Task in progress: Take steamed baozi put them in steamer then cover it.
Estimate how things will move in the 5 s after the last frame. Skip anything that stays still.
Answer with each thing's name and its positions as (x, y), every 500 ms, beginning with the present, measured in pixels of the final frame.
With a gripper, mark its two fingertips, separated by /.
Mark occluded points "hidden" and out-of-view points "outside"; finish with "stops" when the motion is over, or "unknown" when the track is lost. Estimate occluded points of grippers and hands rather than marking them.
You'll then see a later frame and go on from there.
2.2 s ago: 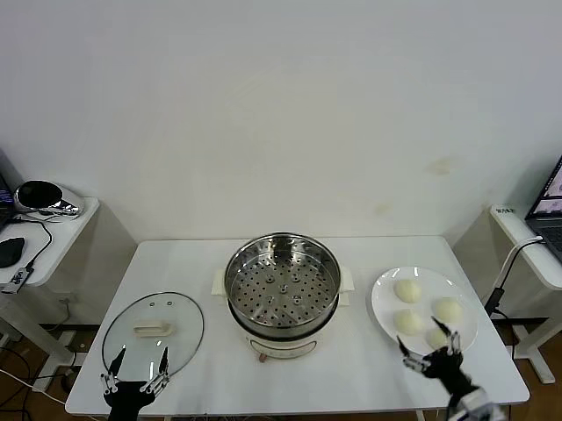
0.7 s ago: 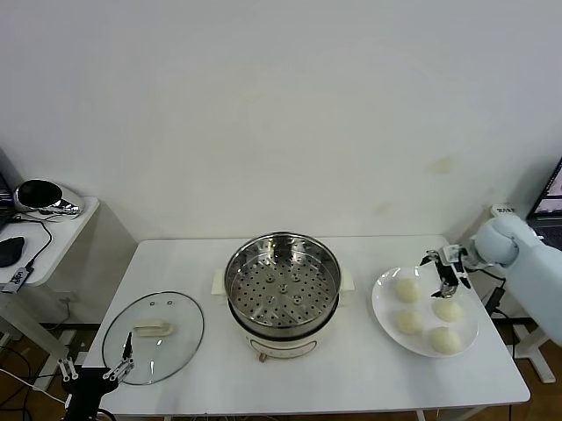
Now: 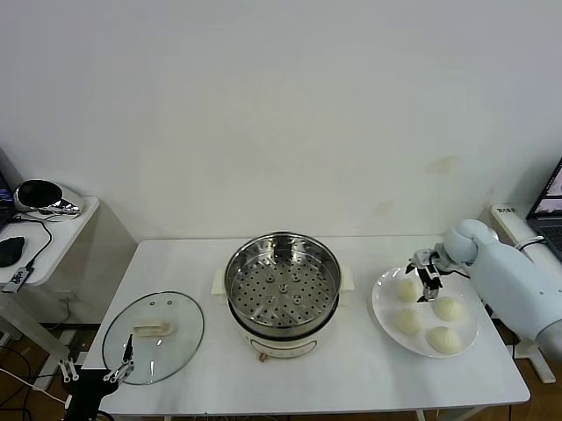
white baozi: (407, 290) (407, 290) (407, 289) (408, 277) (409, 264) (410, 251) (353, 224) (291, 238) (280, 253) (279, 260) (278, 261)
robot's left gripper: (83, 332)/(130, 333) (85, 331)/(132, 332) (86, 332)/(132, 334) (87, 330)/(133, 332) (91, 326)/(137, 329) (96, 321)/(142, 325) (94, 319)/(139, 323) stops
robot's right gripper: (407, 277)/(417, 304) (408, 278)/(418, 305) (409, 282)/(416, 303) (410, 283)/(417, 301) (413, 272)/(418, 287) (398, 228)/(404, 245) (321, 215)/(331, 232) (279, 236)/(295, 247) (274, 251)/(291, 258) (268, 256)/(292, 261) (280, 234)/(311, 250)

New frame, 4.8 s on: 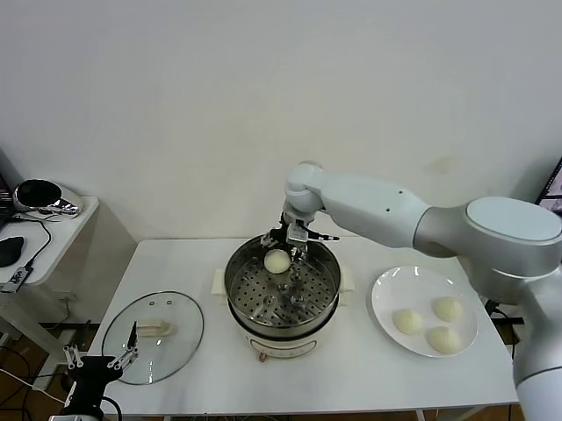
white baozi: (408, 321) (408, 321) (408, 321) (408, 321) (408, 321) (408, 321) (406, 321) (407, 319) (404, 278) (334, 242) (275, 259)
robot's left gripper: (87, 319)/(134, 320) (91, 314)/(138, 317) (90, 312)/(138, 315) (82, 314)/(131, 317) (80, 319)/(129, 321) (80, 320)/(128, 322) (81, 320)/(129, 322) (81, 318)/(130, 321) (85, 312)/(133, 315) (86, 306)/(135, 310) (82, 306)/(131, 309)
robot's right gripper: (263, 251)/(295, 259) (326, 223)/(352, 248) (395, 253)/(412, 285) (408, 283)/(421, 315) (409, 303)/(421, 334) (404, 305)/(415, 336) (403, 310)/(412, 336) (407, 310)/(414, 329) (391, 255)/(398, 277) (311, 232)/(316, 255) (267, 256)/(271, 277)

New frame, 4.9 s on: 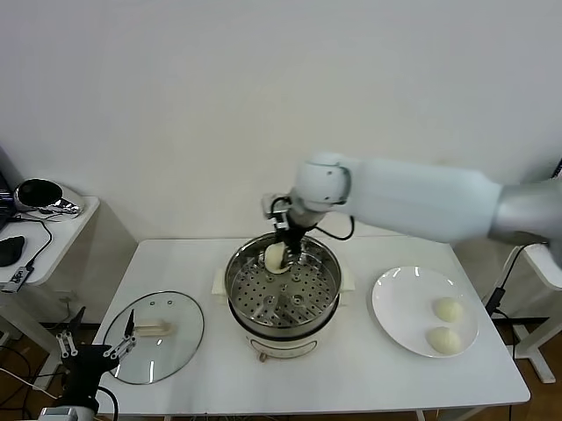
white baozi: (278, 256) (256, 279) (256, 285) stops
white baozi: (443, 339) (443, 339) (443, 339) (443, 339) (443, 339) (443, 339) (443, 339) (444, 337) (445, 334) (437, 312) (384, 263)
robot's left gripper: (82, 306)/(131, 309) (83, 307)/(132, 310) (85, 306)/(134, 308) (89, 303)/(137, 307) (93, 310)/(141, 314) (92, 317)/(141, 321) stops
robot's right gripper: (270, 252)/(274, 274) (255, 273)/(258, 295) (255, 267)/(260, 297) (305, 249)/(315, 282) (398, 266)/(413, 299) (435, 302)/(451, 336) (444, 320)/(459, 353) (441, 328)/(454, 357) (441, 331)/(450, 352) (435, 299)/(443, 320) (369, 236)/(378, 258)

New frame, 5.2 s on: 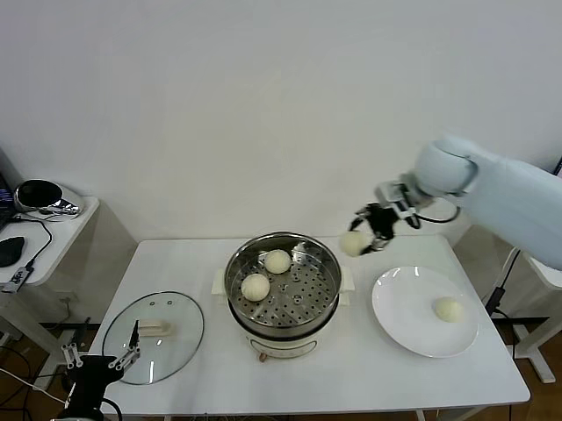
white baozi: (353, 243) (292, 261) (283, 288) (287, 305) (289, 311) stops
robot's right gripper: (334, 234)/(345, 256) (276, 260)/(295, 277) (273, 290)/(298, 300) (276, 308)/(301, 316) (274, 286)/(309, 300) (339, 239)/(362, 267) (419, 253)/(433, 285) (451, 282)/(461, 313) (455, 296)/(464, 327) (447, 297)/(454, 326) (448, 299)/(453, 319)

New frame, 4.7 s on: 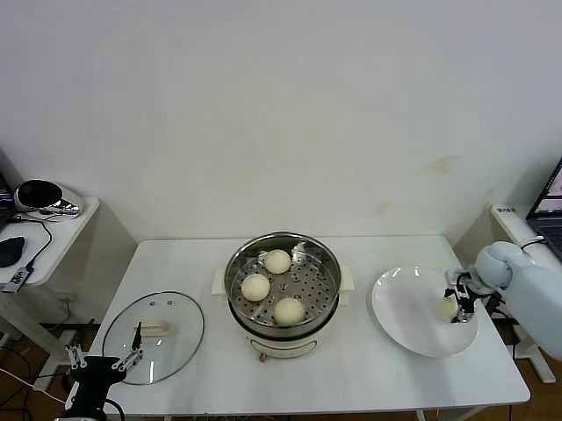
white baozi: (448, 309) (449, 301) (416, 248) (378, 259) (339, 270) (308, 281) stops
robot's left gripper: (91, 318)/(139, 321) (93, 314)/(140, 318) (100, 309)/(147, 314) (97, 310)/(144, 314) (96, 308)/(143, 312) (97, 308)/(145, 312) (97, 307)/(144, 311) (94, 310)/(142, 313) (86, 322)/(134, 325) (94, 325)/(122, 342) (121, 322)/(130, 342)
robot's right gripper: (447, 300)/(453, 323) (448, 290)/(453, 310) (404, 235)/(409, 258) (332, 236)/(336, 260) (310, 257)/(313, 280) (310, 272)/(312, 295) (311, 254)/(313, 286) (319, 227)/(310, 261) (344, 203)/(318, 231) (447, 255)/(409, 265) (516, 277)/(471, 278)

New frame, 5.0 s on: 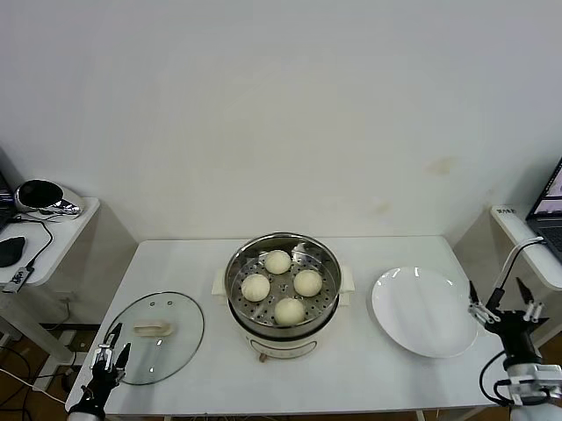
glass lid with cream handle: (153, 338) (153, 338) (153, 338) (150, 337) (136, 326) (144, 309) (193, 290) (242, 271) (261, 271) (272, 274) (283, 278)
robot's left gripper: (121, 322)/(130, 342) (139, 307)/(144, 326) (148, 296)/(152, 316) (151, 298)/(154, 309) (142, 299)/(143, 300) (110, 259)/(111, 261) (175, 230)/(176, 233) (244, 228)/(245, 230) (276, 232)/(277, 234) (288, 237)/(288, 239) (285, 239)/(285, 242)
robot's right gripper: (516, 277)/(471, 278) (536, 290)/(488, 290) (540, 298)/(491, 296) (537, 299)/(489, 298) (529, 296)/(482, 296) (510, 293)/(464, 295) (502, 292)/(456, 294) (492, 293)/(447, 296) (486, 296)/(441, 299) (483, 297)/(439, 300) (481, 298)/(437, 301)

